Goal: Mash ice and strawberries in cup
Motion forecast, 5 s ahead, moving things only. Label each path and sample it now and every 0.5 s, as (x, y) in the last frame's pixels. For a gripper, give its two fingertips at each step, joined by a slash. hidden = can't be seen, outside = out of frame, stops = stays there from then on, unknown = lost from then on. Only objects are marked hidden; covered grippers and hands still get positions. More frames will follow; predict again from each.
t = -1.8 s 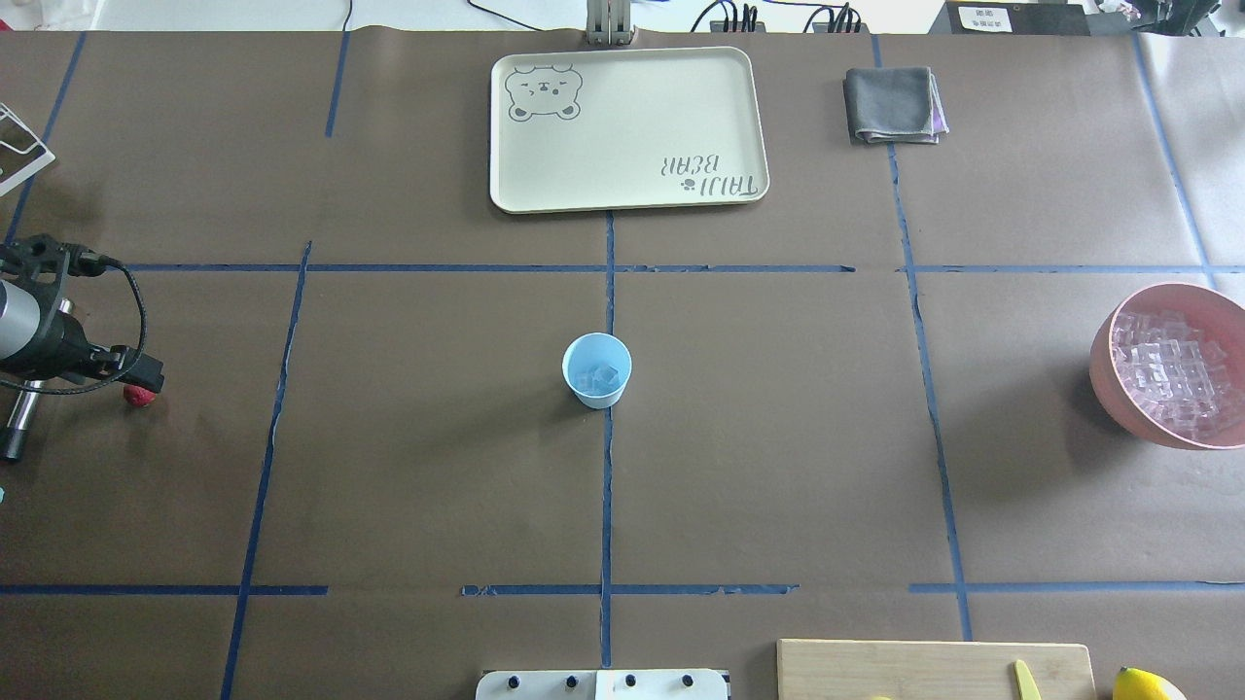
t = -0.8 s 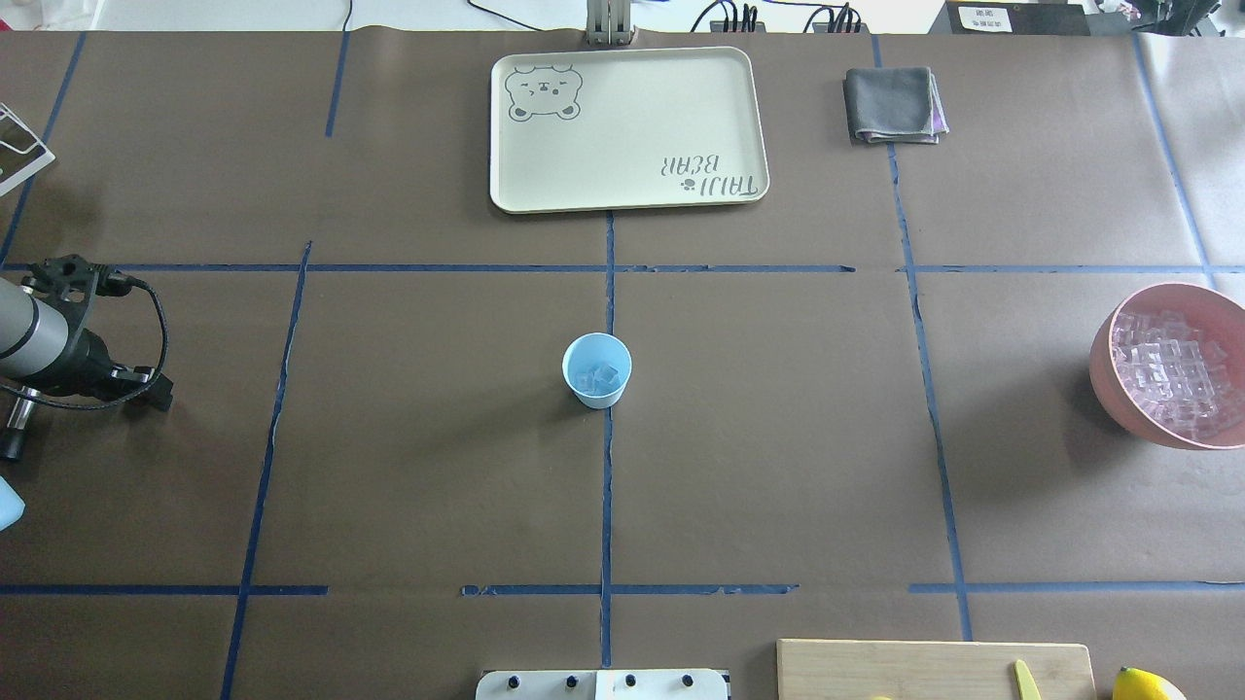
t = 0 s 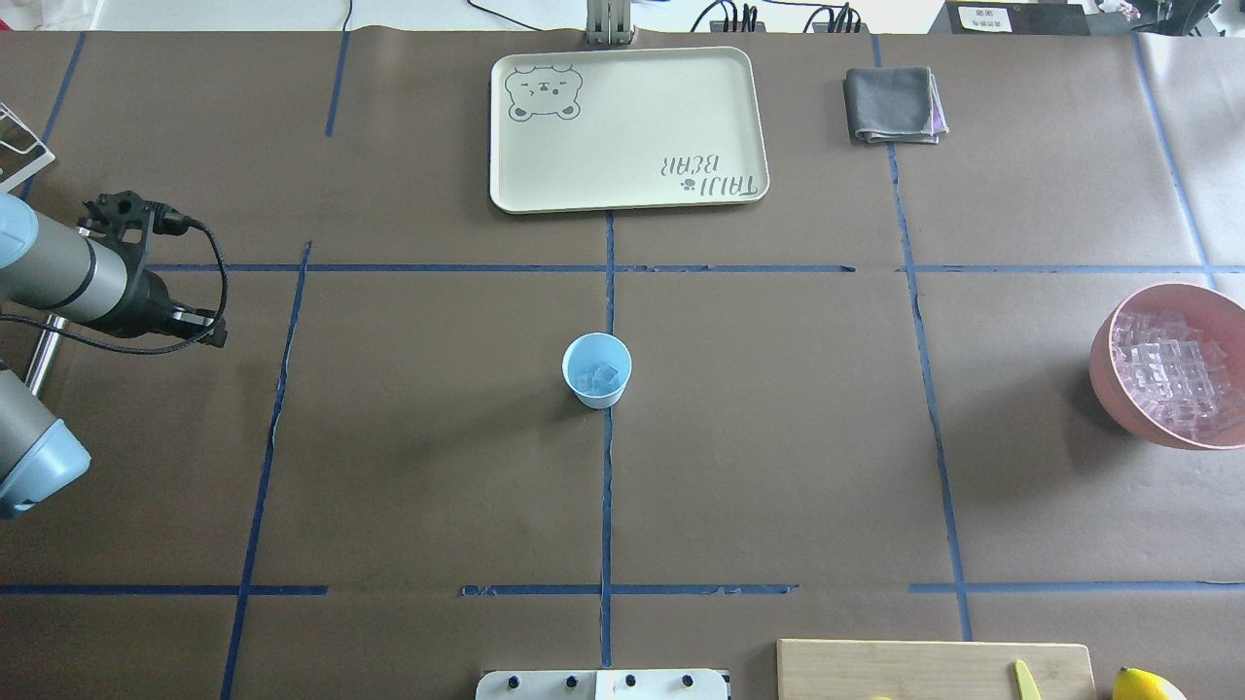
red strawberry: hidden hidden hidden (576, 358) (584, 367) (592, 377) (599, 385) stops
robot's left gripper: (201, 333)/(224, 338) (327, 274)/(351, 280) (455, 311)/(481, 314) (556, 357)/(584, 357) (584, 371)/(613, 371) (560, 351)/(625, 352) (492, 334)/(573, 344) (268, 282)/(346, 305) outside/(38, 264) outside outside

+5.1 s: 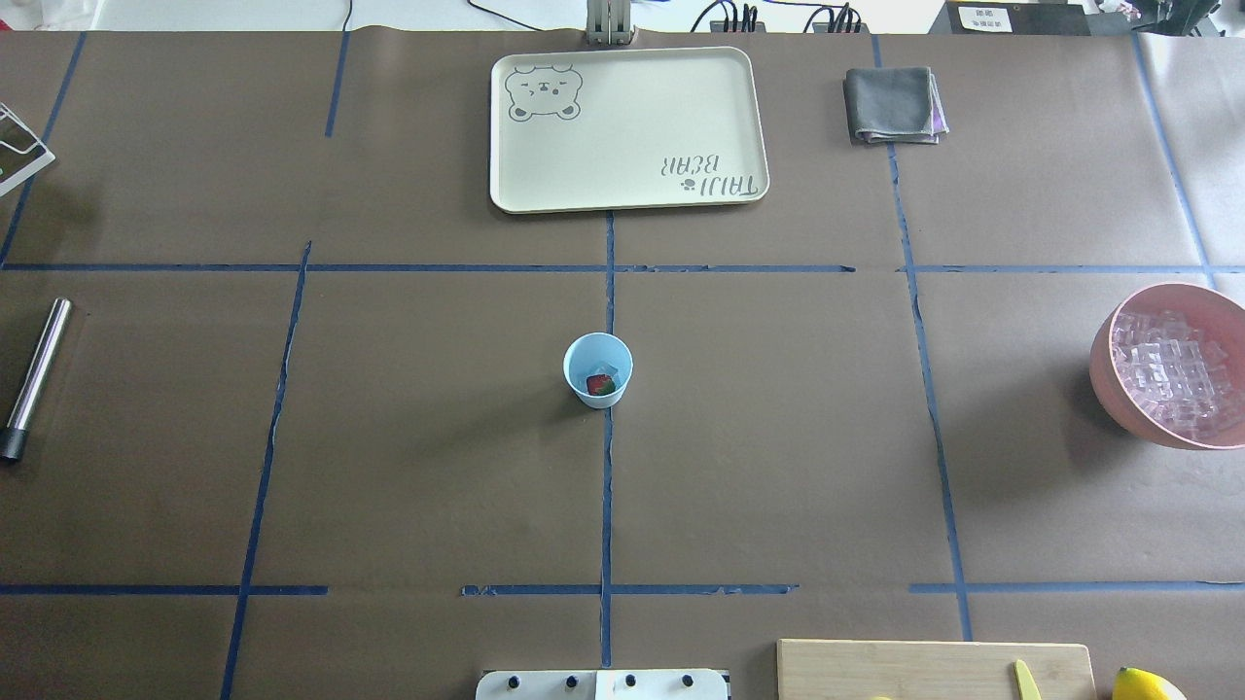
steel muddler with black tip: (35, 379) (35, 379) (35, 379) (38, 381) (44, 379) (73, 323) (161, 195) (290, 109) (427, 134) (550, 185) (587, 240)
robot's left gripper: outside outside/(19, 312) (9, 323)/(80, 328) (36, 332)/(81, 336) (48, 337)/(70, 338) (94, 264)/(114, 269) (179, 143)/(196, 154) (308, 41)/(324, 52) (463, 70)/(477, 87) (575, 139)/(588, 160) (614, 194)/(627, 217)

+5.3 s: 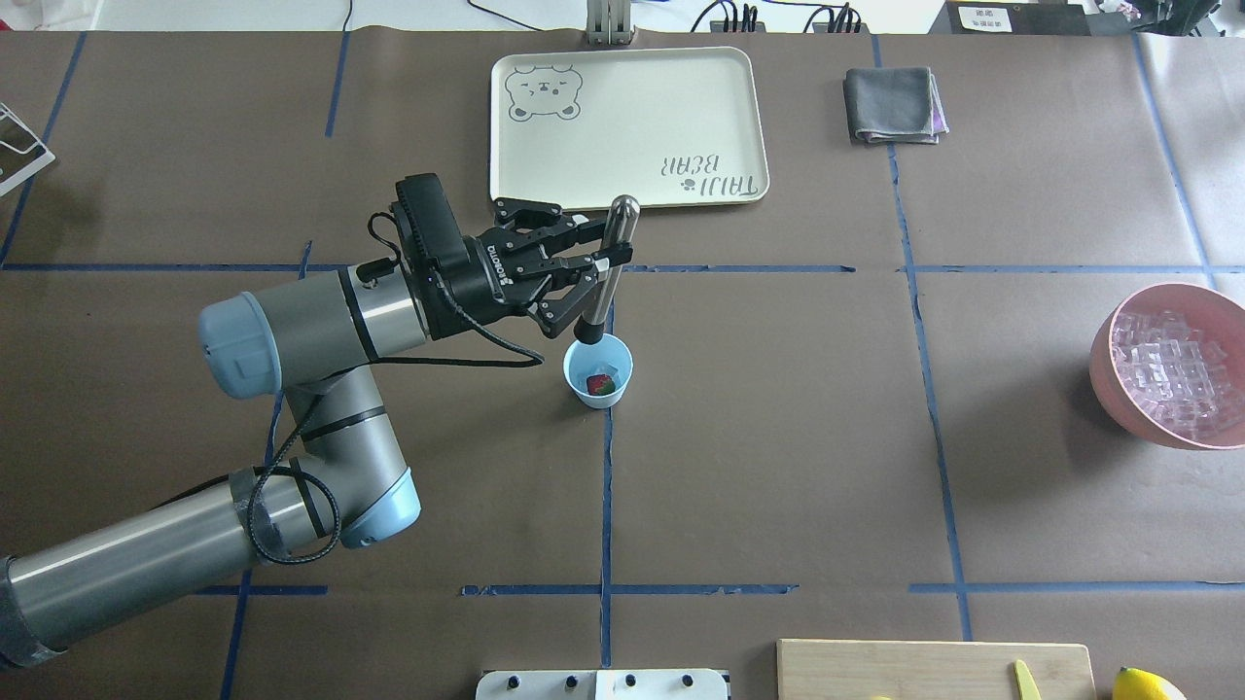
steel muddler with black tip: (607, 268) (614, 308) (609, 320) (609, 272) (567, 225) (458, 206) (299, 209) (151, 237) (12, 277) hidden hidden
robot's left gripper: (621, 227)/(633, 250) (628, 271)/(639, 294) (620, 283)/(631, 305) (622, 238)/(634, 260) (609, 174)/(622, 197) (511, 152)/(525, 172) (331, 160)/(346, 176) (155, 201)/(174, 211) (1, 274)/(25, 280) outside outside

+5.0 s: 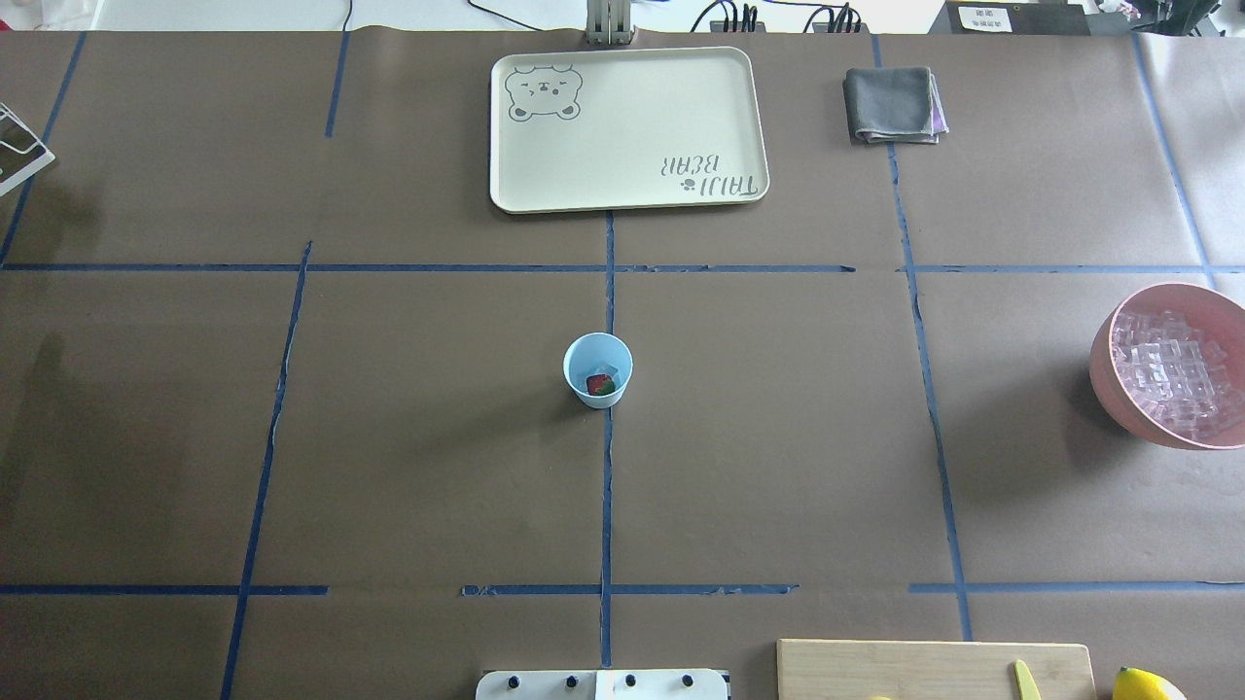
steel muddler with black tip: hidden (2, 323) (7, 360) stops
robot's left gripper: outside outside/(7, 341) outside/(27, 338) outside outside outside outside stops

